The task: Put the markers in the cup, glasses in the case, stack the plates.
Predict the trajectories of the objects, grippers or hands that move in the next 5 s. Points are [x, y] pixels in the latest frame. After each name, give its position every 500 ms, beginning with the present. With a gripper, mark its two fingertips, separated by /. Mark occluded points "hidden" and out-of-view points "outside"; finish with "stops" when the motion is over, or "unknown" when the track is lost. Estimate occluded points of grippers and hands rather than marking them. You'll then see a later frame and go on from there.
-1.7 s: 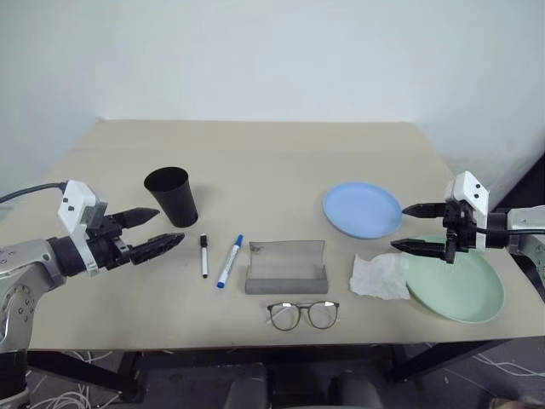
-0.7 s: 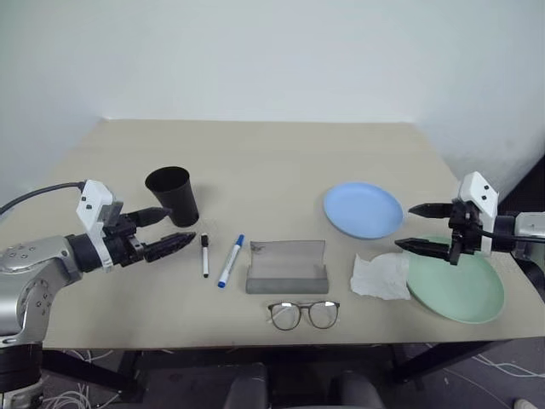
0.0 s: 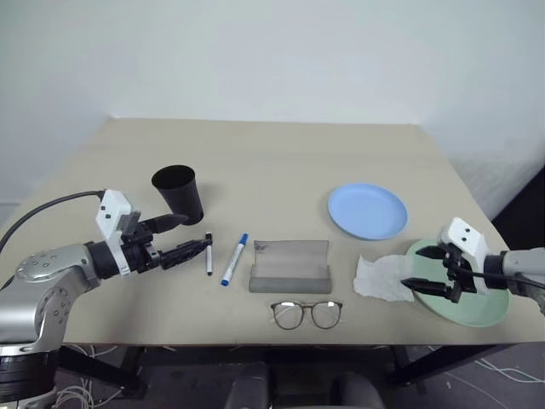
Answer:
green plate: [456, 280] [456, 280] [456, 280] [455, 254] [432, 210] [375, 186] [370, 196] [365, 206] stops
left gripper: [188, 217]/[212, 241] [196, 217]/[218, 241] [204, 217]/[225, 241] [203, 215]/[224, 238] [202, 213]/[224, 236] [200, 212]/[222, 235] [194, 214]/[218, 237] [189, 216]/[215, 238] stops
right gripper: [415, 252]/[400, 281] [420, 274]/[411, 293] [426, 295]/[422, 305] [434, 274]/[430, 279] [415, 231]/[412, 237] [368, 208]/[365, 216] [365, 210]/[361, 223] [363, 211]/[358, 230] [366, 215]/[359, 237] [364, 235]/[358, 262] [362, 256]/[357, 288]

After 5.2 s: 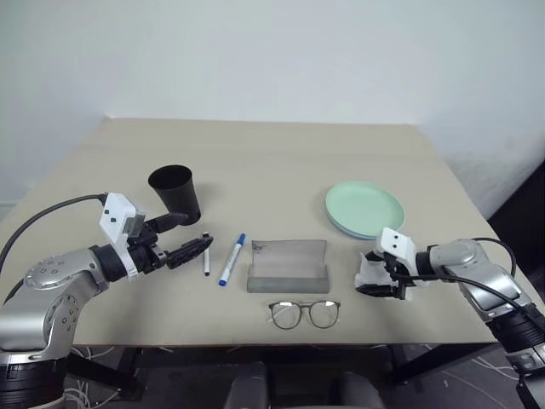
white tissue: [387, 276] [381, 250] [374, 223] [368, 201] [357, 206] [354, 207] [357, 207] stops
left gripper: [188, 216]/[213, 238] [188, 215]/[213, 237] [188, 214]/[213, 236] [188, 215]/[213, 237] [188, 217]/[214, 239] [234, 222]/[253, 251] [271, 255]/[278, 292] [302, 296]/[298, 339] [305, 296]/[302, 335] [309, 301]/[307, 330] [312, 310]/[312, 322]
right gripper: [364, 256]/[355, 289] [358, 232]/[351, 254] [352, 208]/[347, 220] [347, 187]/[344, 191] [369, 165]/[352, 186] [378, 200]/[372, 233] [376, 216]/[373, 251] [372, 222]/[369, 257] [372, 228]/[371, 265] stops

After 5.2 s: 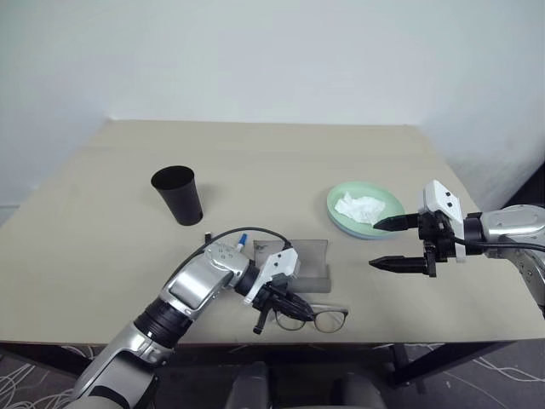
eyeglasses: [310, 318] [298, 256] [289, 264] [288, 275] [288, 275] [288, 275] [288, 275] hidden hidden hidden hidden
gray glasses case: [288, 268] [288, 268] [288, 268] [290, 269] [290, 271] [291, 269] [291, 277] [292, 279] stops
left gripper: [313, 314]/[313, 320] [301, 251]/[301, 256] [293, 262]/[292, 266] [292, 276]/[292, 280] [295, 249]/[295, 272] [294, 231]/[295, 234] [295, 256]/[295, 259] [271, 252]/[275, 256] [242, 238]/[251, 244] [213, 224]/[227, 231] [192, 233]/[225, 229]
right gripper: [373, 227]/[369, 262] [369, 225]/[365, 261] [366, 225]/[363, 261] [366, 224]/[363, 261] [364, 224]/[360, 261] [360, 226]/[355, 262] [360, 225]/[355, 261] [358, 225]/[353, 261] [355, 225]/[351, 261] [353, 225]/[348, 262] [347, 224]/[344, 260]

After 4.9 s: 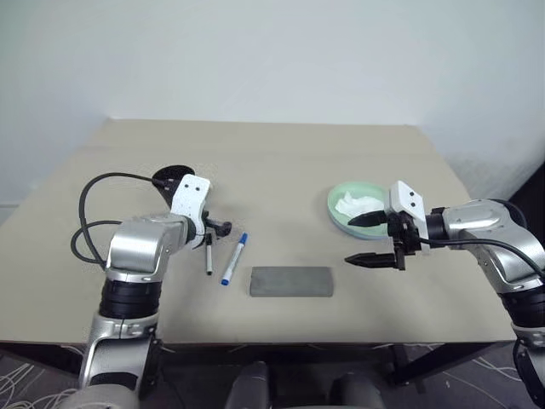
black-capped marker: [206, 255] [206, 255] [206, 255] [206, 255] [213, 254] [248, 205] [171, 90] [172, 130] [177, 164] hidden hidden
left gripper: [194, 234]/[227, 230] [182, 227]/[221, 223] [182, 239]/[221, 235] [191, 242]/[225, 236] [209, 245]/[215, 244] [249, 187]/[256, 185] [169, 74]/[175, 73] [169, 115]/[175, 114] [173, 141]/[181, 141] [173, 139]/[216, 142] [205, 187]/[244, 193]
right gripper: [347, 223]/[344, 260] [346, 225]/[342, 261] [344, 224]/[341, 260] [341, 224]/[337, 259] [341, 223]/[336, 258] [339, 223]/[334, 258] [337, 223]/[332, 258] [337, 222]/[332, 257] stops

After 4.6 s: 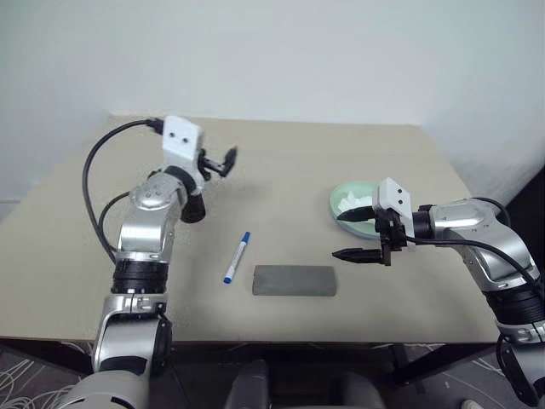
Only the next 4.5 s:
blue-capped marker: [233, 260] [233, 260] [233, 260] [235, 260] [244, 256] [211, 171] [172, 108] [172, 145] [176, 164] [181, 189]
left gripper: [192, 142]/[236, 147] [209, 198]/[246, 205] [222, 242]/[255, 252] [229, 244]/[256, 253] [248, 241]/[255, 245] [211, 157]/[219, 158] [167, 94]/[175, 93] [165, 130]/[174, 129] [166, 143]/[182, 144] [165, 140]/[205, 152]

